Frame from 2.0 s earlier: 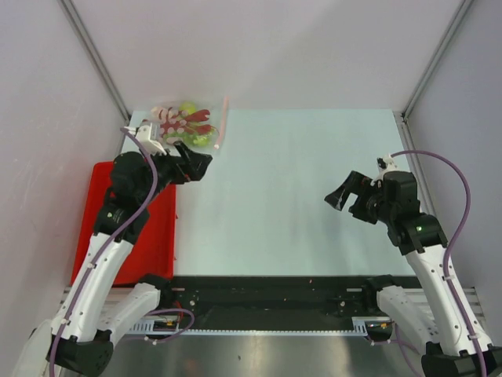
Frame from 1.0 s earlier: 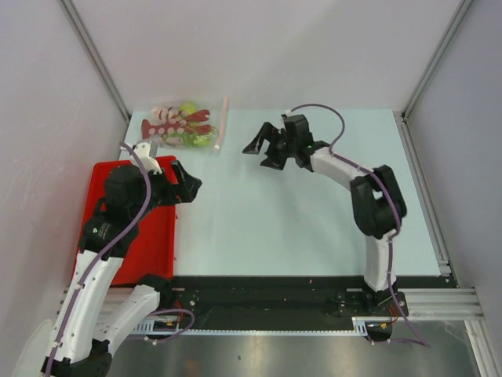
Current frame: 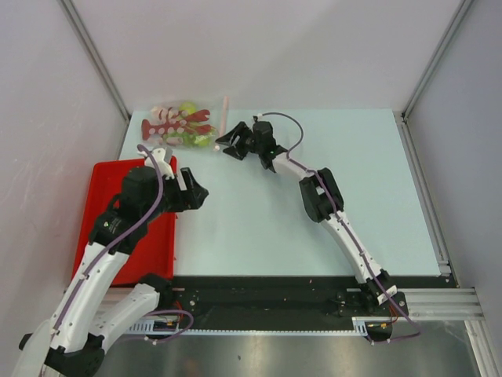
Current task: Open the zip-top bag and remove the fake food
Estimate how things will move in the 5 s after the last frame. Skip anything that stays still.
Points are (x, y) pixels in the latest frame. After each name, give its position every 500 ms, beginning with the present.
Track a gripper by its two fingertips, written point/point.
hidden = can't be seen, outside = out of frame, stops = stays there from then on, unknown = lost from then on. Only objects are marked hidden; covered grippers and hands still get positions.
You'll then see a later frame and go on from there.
clear zip-top bag: (185, 125) (185, 126) (198, 133) (199, 139) (201, 140) stops
fake celery stalk: (188, 130) (188, 130) (200, 138) (201, 145) (202, 146) stops
red toy lobster: (178, 126) (178, 126) (192, 133) (194, 140) (196, 141) stops
green fake grapes: (198, 140) (197, 141) (206, 147) (202, 154) (205, 155) (205, 154) (205, 154) stops
yellow-green fake pear: (187, 109) (187, 109) (201, 119) (202, 129) (204, 129) (204, 129) (206, 130) stops
robot's left gripper: (184, 193)/(206, 191) (188, 190)/(208, 187) (200, 178)/(209, 171) (208, 165)/(213, 155) (209, 163)/(211, 153) (211, 157)/(212, 156) (213, 156)/(213, 156) (214, 156)/(214, 156) (214, 156)/(214, 156) (217, 159)/(217, 155) (218, 158)/(218, 158)
robot's right gripper: (216, 142)/(223, 151) (215, 145)/(215, 145) (223, 148)/(223, 148) (212, 160)/(212, 160) (216, 154)/(216, 154) (216, 154)/(216, 154) (218, 152)/(222, 163) (221, 161)/(223, 167) (220, 160)/(220, 161) stops

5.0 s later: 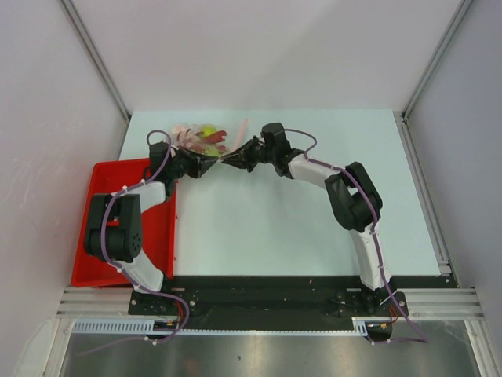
green fake grapes: (209, 154) (220, 154) (221, 155) (219, 154) (219, 153) (218, 153) (216, 156) stops
robot's left gripper: (218, 158)/(218, 158) (219, 157)/(219, 157) (228, 162)/(231, 148) (233, 162)/(235, 151) (230, 156)/(230, 156) (228, 158)/(228, 158) (227, 164)/(227, 164) (228, 166)/(228, 166) (227, 160)/(227, 160) (226, 156)/(226, 156) (222, 164)/(226, 157)
robot's right gripper: (223, 160)/(223, 160) (242, 150)/(242, 150) (248, 147)/(248, 147) (238, 151)/(238, 151) (236, 151)/(236, 151) (242, 142)/(242, 143) (258, 129)/(258, 129) (269, 129)/(273, 140) (248, 153)/(250, 156) (245, 148)/(247, 152) (235, 138)/(237, 144)

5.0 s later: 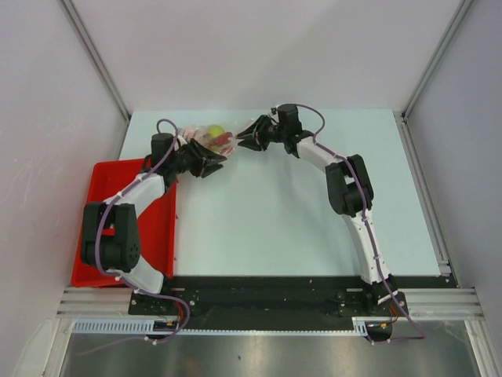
clear zip-top bag: (210, 141) (210, 155) (211, 156) (211, 156) (212, 156) (213, 156) (217, 157) (217, 156) (219, 155) (230, 146) (253, 135)
fake celery stalk: (211, 148) (215, 161) (217, 165) (217, 165) (217, 165) (218, 164) (219, 163) (218, 162) (221, 161) (235, 152) (258, 140)
red toy lobster: (202, 145) (209, 151) (206, 155) (206, 155) (206, 155) (206, 155) (213, 155) (213, 155) (215, 154) (226, 149) (248, 142)
green fake grapes: (214, 156) (219, 166) (221, 170) (221, 170) (220, 170) (220, 169) (217, 168) (217, 168) (218, 168) (229, 162) (256, 153)
yellow-green fake pear: (215, 132) hidden hidden hidden hidden hidden hidden hidden hidden hidden (253, 117)
robot's left gripper: (223, 165)/(226, 158) (227, 133)/(244, 132) (227, 155)/(241, 156) (229, 153)/(246, 153) (236, 156)/(236, 156) (238, 152)/(238, 152) (239, 145)/(239, 145) (239, 144)/(239, 144) (238, 145)/(238, 145) (240, 129)/(240, 129) (230, 116)/(230, 116)
robot's right gripper: (235, 138)/(238, 144) (235, 141)/(238, 147) (238, 148)/(241, 153) (238, 149)/(241, 154) (239, 152)/(242, 157) (241, 145)/(248, 153) (243, 153)/(250, 159) (242, 159)/(252, 164) (251, 165)/(251, 165) (265, 135)/(265, 135) (277, 110)/(277, 110)

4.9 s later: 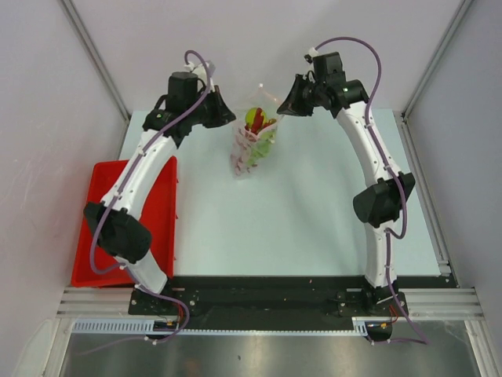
clear zip-top bag: (254, 135) (248, 134) (250, 135) (250, 138) (249, 143) (249, 146) (250, 147) (249, 149) (249, 149) (255, 148) (277, 150)
fake celery stalk: (260, 141) (252, 140) (253, 140) (253, 141) (250, 144) (251, 146) (252, 146) (247, 139) (240, 131) (233, 115) (175, 124)
red toy lobster: (248, 142) (246, 141) (249, 144) (249, 147) (248, 151) (249, 154) (251, 156) (250, 154) (251, 155) (256, 154) (283, 155)
green fake grapes: (257, 152) (252, 153) (250, 152) (248, 153) (246, 156) (247, 159) (248, 160) (249, 163) (250, 166) (256, 165) (277, 166)
yellow-green fake pear: (254, 117) (250, 119) (257, 121) (259, 125) (255, 128) (253, 128) (253, 128) (256, 133) (257, 132) (254, 130) (272, 131)
robot's left gripper: (234, 117)/(234, 117) (220, 128)/(220, 128) (216, 121)/(219, 120) (223, 108)/(227, 107) (240, 120)/(251, 120) (239, 128)/(248, 129) (244, 140)/(255, 139) (250, 133)/(250, 133) (246, 118)/(246, 118) (236, 101)/(236, 101) (176, 113)/(176, 113)
robot's right gripper: (278, 112)/(278, 112) (263, 110)/(263, 110) (258, 100)/(258, 100) (253, 106)/(253, 106) (250, 108)/(250, 108) (251, 111)/(251, 111) (252, 110)/(252, 110) (253, 113)/(253, 113) (258, 125)/(258, 125) (270, 127)/(270, 127) (280, 127)/(280, 127)

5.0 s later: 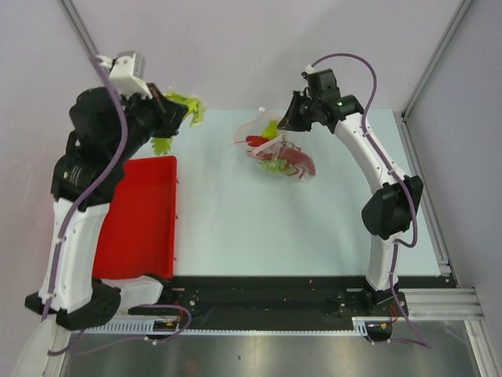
clear zip-top bag: (276, 149) (282, 152) (287, 155) stops
fake celery stalk: (176, 118) (164, 178) (157, 219) (143, 202) (134, 205) (118, 215) (103, 228) (104, 236) (102, 233) (124, 216) (143, 205)
red toy lobster: (282, 155) (289, 158) (294, 160) stops
green fake grapes: (276, 166) (283, 169) (289, 173) stops
yellow-green fake pear: (271, 130) (280, 136) (285, 142) (286, 141) (289, 138) (287, 140) (284, 142) (284, 141) stops
robot's left gripper: (185, 106)/(185, 106) (147, 179)/(147, 179) (157, 207)/(157, 207) (138, 188)/(138, 188) (129, 188)/(129, 188) (103, 205)/(103, 205) (92, 205)/(92, 205) (98, 230)/(98, 230) (107, 234)/(107, 234) (130, 201)/(130, 201) (120, 208)/(140, 193)

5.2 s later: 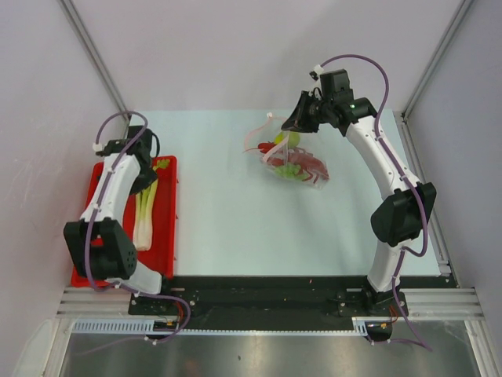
clear zip-top bag: (289, 154) (283, 156) (279, 163) (290, 169) (282, 169) (276, 173) (277, 177) (282, 182) (287, 186) (288, 185) (286, 182)
red toy lobster: (294, 159) (289, 162) (284, 166) (295, 170) (286, 173) (281, 176) (285, 179) (291, 180) (298, 183) stops
green fake grapes: (290, 171) (284, 174) (278, 178) (292, 184) (280, 184) (272, 188) (278, 193) (285, 196) (288, 198) (288, 197) (285, 194)
yellow-green fake pear: (288, 139) (282, 141) (277, 144) (282, 153) (274, 151) (269, 156) (270, 163) (274, 167) hidden hidden (278, 158)
robot's left gripper: (121, 205)/(143, 188) (221, 142)/(232, 135) (262, 150)/(270, 150) (255, 155)/(264, 159) (266, 167)/(271, 166) (265, 178)/(271, 178) (266, 191)/(270, 191) (269, 198)/(278, 197) (271, 207)/(279, 205) (274, 207)/(276, 206) (271, 198)/(272, 197)
robot's right gripper: (284, 128)/(284, 128) (277, 131)/(277, 131) (270, 135)/(270, 135) (280, 146)/(280, 146) (266, 139)/(266, 139) (258, 143)/(258, 143) (260, 152)/(260, 152) (260, 159)/(260, 159) (263, 175)/(263, 175) (264, 176)/(264, 176) (272, 176)/(272, 176)

